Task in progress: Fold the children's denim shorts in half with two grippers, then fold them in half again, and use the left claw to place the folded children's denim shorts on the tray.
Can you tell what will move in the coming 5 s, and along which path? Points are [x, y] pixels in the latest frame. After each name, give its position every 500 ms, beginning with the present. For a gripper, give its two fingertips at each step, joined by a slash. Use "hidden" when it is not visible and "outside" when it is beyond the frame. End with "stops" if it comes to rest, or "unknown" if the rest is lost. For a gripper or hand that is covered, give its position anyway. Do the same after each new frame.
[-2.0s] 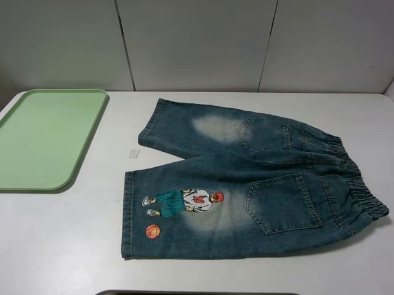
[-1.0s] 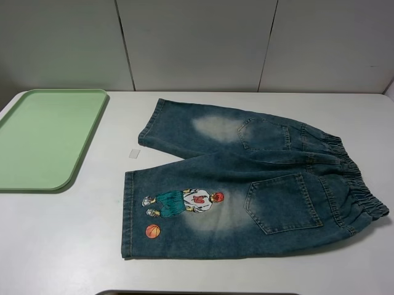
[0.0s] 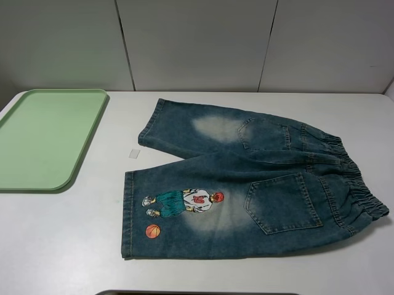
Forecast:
left gripper: outside outside outside outside [55, 82]/[69, 138] [78, 106]/[85, 160] [102, 129]/[101, 183] [117, 147]/[111, 201] [124, 141]/[121, 195] [137, 132]/[137, 187] [139, 129]/[140, 183]
right gripper: outside outside outside outside [384, 183]/[391, 237] [366, 180]/[379, 237] [349, 178]/[367, 237] [331, 181]/[354, 241] [332, 185]/[352, 238] [330, 182]/[348, 231] [340, 171]/[353, 216]

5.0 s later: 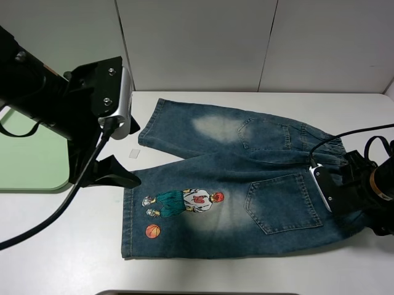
left gripper: [139, 128]/[140, 183] [139, 137]/[137, 193] [136, 181]/[122, 244] [136, 202]/[119, 262] [141, 214]/[125, 265] [146, 225]/[130, 275] [149, 222]/[135, 268] [150, 222]/[137, 266] [151, 221]/[141, 258] [153, 220]/[147, 247] [155, 220]/[153, 235]
right gripper: [340, 170]/[353, 214] [338, 182]/[344, 198] [338, 184]/[341, 193] stops

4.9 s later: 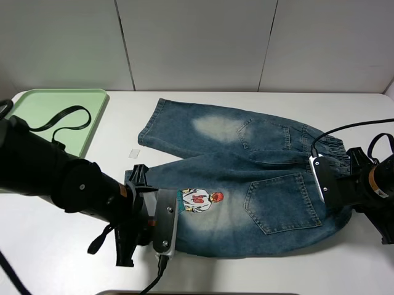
children's denim shorts: [239, 181] [238, 180] [237, 177] [235, 161] [231, 144] [229, 130] [229, 125] [233, 130] [234, 126] stops
left gripper: [155, 219]/[151, 238] [156, 222]/[155, 227] [154, 218]/[153, 224] [157, 184]/[157, 190] [151, 153]/[150, 159] [143, 124]/[143, 129] [154, 114]/[153, 119] [163, 123]/[162, 128] [153, 114]/[152, 119] [142, 98]/[142, 114] [143, 74]/[143, 96]
right gripper: [339, 184]/[341, 191] [338, 184]/[340, 191] [335, 178]/[337, 185] [332, 149]/[332, 155] [330, 133]/[331, 139] [331, 117]/[333, 123] [336, 104]/[337, 109] [324, 124]/[326, 129] [318, 110]/[320, 115] [316, 87]/[323, 97] [326, 63]/[336, 76]

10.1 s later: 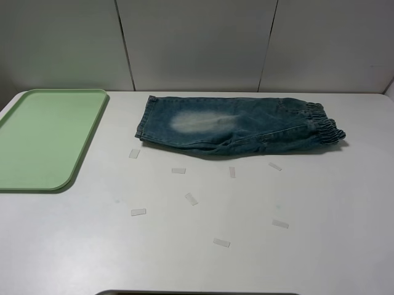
right gripper: outside [305, 57]/[361, 60] [318, 82]/[364, 94] [328, 94]/[371, 104] [328, 96]/[366, 112] [322, 102]/[355, 116] [330, 117]/[363, 132] [330, 121]/[361, 138] [334, 113]/[367, 130] [331, 107]/[362, 126] [324, 106]/[355, 127]

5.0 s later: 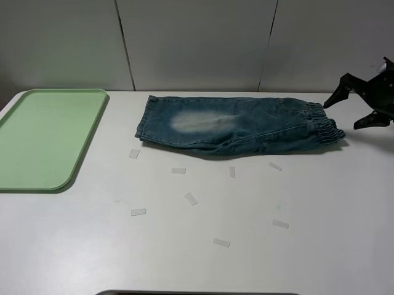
children's denim shorts: [235, 125] [235, 125] [235, 125] [226, 124] [220, 124] [248, 132] [309, 143] [298, 143] [279, 143] [258, 143] [247, 144]
right gripper: [324, 106]/[355, 127] [320, 113]/[350, 133] [310, 117]/[341, 136] [297, 117]/[327, 136] [299, 127]/[308, 132] [331, 132]/[335, 134] [382, 114]/[386, 117] [346, 116]/[351, 116] [297, 122]/[303, 122] [268, 131]/[273, 131] [252, 136]/[258, 136]

